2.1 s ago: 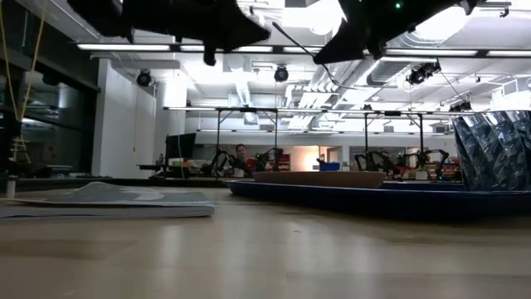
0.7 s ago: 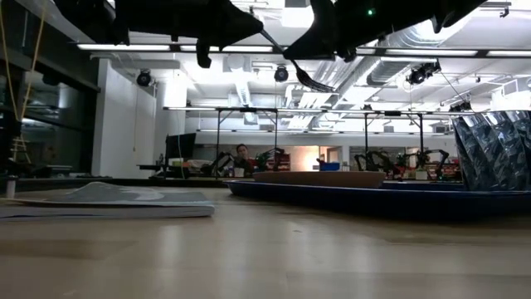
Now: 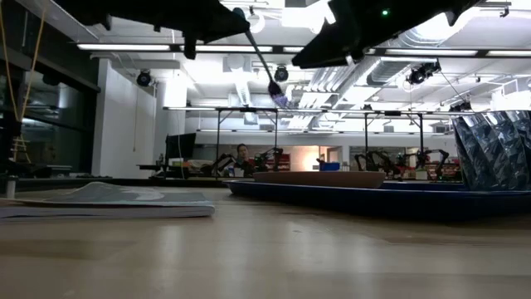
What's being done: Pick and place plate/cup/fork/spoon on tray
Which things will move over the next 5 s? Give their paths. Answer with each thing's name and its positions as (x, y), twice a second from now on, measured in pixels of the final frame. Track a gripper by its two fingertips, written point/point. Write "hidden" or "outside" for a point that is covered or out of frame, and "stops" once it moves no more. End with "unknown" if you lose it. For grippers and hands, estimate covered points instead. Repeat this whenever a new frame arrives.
iridescent blue-purple fork: (263, 62) (296, 59) (306, 53) (316, 47) (321, 30) hidden (318, 4) (314, 2) hidden (284, 7) (292, 20)
left gripper: (250, 24)/(248, 29) (282, 2)/(280, 7) (280, 2)/(278, 8) (279, 3)/(275, 9) (280, 12)/(273, 22) (280, 1)/(276, 15) (303, 0)/(308, 12) (300, 0)/(307, 13) (308, 1)/(312, 11) (289, 11)/(289, 18) (273, 28)/(272, 34)
right gripper: (291, 61)/(300, 68) (300, 60)/(305, 76) (308, 59)/(313, 73) (317, 59)/(320, 70) (318, 45)/(319, 53) (323, 0)/(326, 2) (318, 0)/(321, 0) (317, 0)/(320, 0) (309, 0)/(312, 2) (316, 18)/(321, 26) (333, 33)/(336, 48)

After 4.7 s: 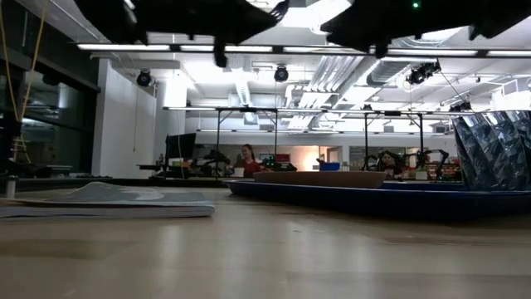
iridescent blue-purple fork: (284, 7) (297, 29) (310, 52) (314, 67) (316, 69) (328, 80) (359, 112) (384, 137) (384, 135) (384, 133) (382, 138)
left gripper: (277, 17)/(276, 22) (271, 36)/(268, 42) (264, 55)/(260, 61) (263, 66)/(258, 73) (264, 69)/(259, 76) (266, 60)/(260, 67) (268, 39)/(262, 47) (269, 21)/(264, 30) (267, 16)/(262, 25) (265, 11)/(261, 19) (262, 11)/(259, 18)
right gripper: (320, 27)/(326, 38) (341, 37)/(342, 55) (362, 47)/(358, 72) (366, 61)/(364, 76) (367, 65)/(368, 77) (380, 71)/(379, 85) (407, 92)/(413, 102) (430, 108)/(440, 114) (431, 106)/(440, 112) (433, 103)/(440, 110) (429, 108)/(437, 115)

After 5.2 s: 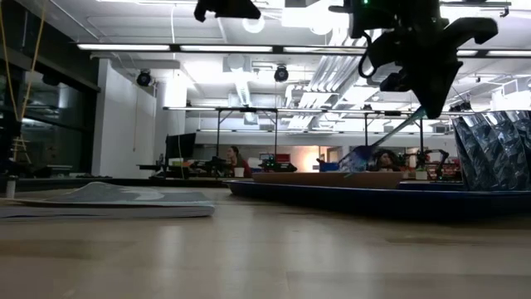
iridescent blue-purple fork: (380, 142) (371, 144) (383, 148) (385, 155) (386, 171) (376, 178) hidden hidden hidden hidden hidden
left gripper: (261, 12)/(258, 19) (256, 23)/(253, 28) (262, 16)/(260, 22) (264, 14)/(262, 20) (266, 7)/(264, 13) (266, 7)/(264, 14) (265, 9)/(263, 16) (254, 21)/(251, 27) (230, 25)/(227, 29) (220, 0)/(217, 2) outside
right gripper: (426, 112)/(434, 119) (418, 115)/(426, 120) (431, 121)/(441, 127) (430, 131)/(441, 138) (424, 151)/(438, 159) (414, 165)/(423, 169) (401, 172)/(412, 171) (374, 128)/(383, 127) (349, 76)/(352, 80) (341, 67)/(344, 73) (342, 69)/(344, 77)

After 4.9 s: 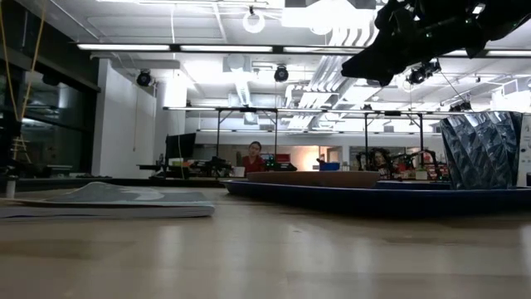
wooden-handled metal utensil: hidden hidden hidden hidden hidden hidden hidden (233, 49) (257, 48) (282, 46) (290, 46)
left gripper: outside outside outside outside outside outside outside (237, 48)/(233, 55) (263, 45)/(259, 52) (291, 41)/(285, 49) (297, 40)/(290, 50)
right gripper: (341, 68)/(344, 75) (345, 75)/(346, 84) (346, 76)/(346, 85) (346, 76)/(347, 86) (346, 77)/(347, 87) (342, 73)/(343, 84) (322, 52)/(325, 70) (303, 32)/(306, 56) (294, 17)/(296, 45) (289, 8)/(290, 37) (290, 18)/(293, 40)

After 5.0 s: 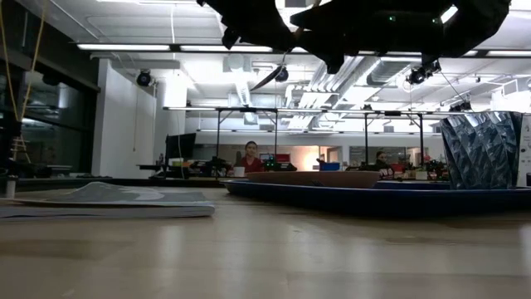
wooden-handled metal utensil: (290, 46) (291, 45) (299, 51) (348, 66) (348, 101) (349, 128) (352, 147) (355, 154) (373, 188) (362, 188) (357, 188)
left gripper: (297, 40)/(290, 50) (297, 41)/(290, 51) (293, 32)/(284, 44) (257, 5)/(254, 12) outside outside outside outside outside outside outside
right gripper: (290, 18)/(293, 40) (290, 25)/(293, 41) (293, 38)/(293, 48) (339, 55)/(339, 63) (338, 89)/(338, 98) (339, 116)/(338, 125) (349, 135)/(356, 147) (361, 140)/(365, 149) (377, 128)/(378, 138) (341, 142)/(345, 149) (303, 163)/(308, 168)

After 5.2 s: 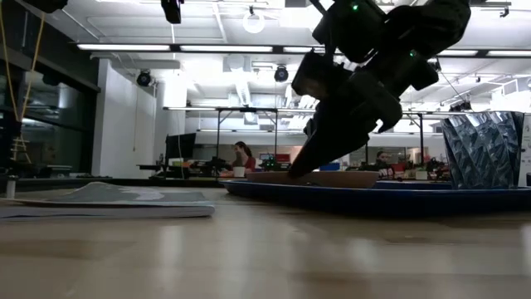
wooden-handled metal utensil: (357, 188) (382, 187) (370, 187) (365, 188) stops
left gripper: outside outside outside outside outside outside outside (166, 36)/(164, 42) (151, 44)/(150, 51) (140, 35)/(139, 43) (138, 34)/(138, 41)
right gripper: (287, 174)/(293, 179) (304, 184)/(310, 188) (305, 158)/(311, 163) (307, 148)/(313, 153) (310, 149)/(315, 153) (312, 149)/(317, 153) (333, 101)/(338, 105) (359, 40)/(363, 44) (386, 21)/(389, 26) (413, 39)/(415, 46) (418, 51)/(420, 57)

